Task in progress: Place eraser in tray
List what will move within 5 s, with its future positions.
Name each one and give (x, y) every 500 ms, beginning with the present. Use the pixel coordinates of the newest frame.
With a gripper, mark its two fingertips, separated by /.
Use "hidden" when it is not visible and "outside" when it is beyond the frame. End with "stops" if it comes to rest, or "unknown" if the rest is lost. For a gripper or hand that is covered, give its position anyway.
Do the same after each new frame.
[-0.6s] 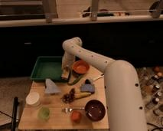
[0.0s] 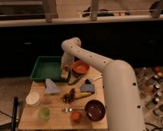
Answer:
rectangular beige eraser: (65, 73) (65, 73) (64, 72) (64, 72) (63, 71) (61, 70) (60, 70) (60, 70) (59, 70) stops
robot's right gripper: (66, 71)/(65, 71) (65, 71)/(64, 71) (65, 71)/(64, 70) (65, 70)/(64, 70) (63, 69)/(62, 69) (61, 68)/(60, 68) (62, 69)/(58, 69) (66, 69)/(53, 68) (67, 68)/(52, 67) (66, 68)/(51, 67) (66, 67)/(51, 66)

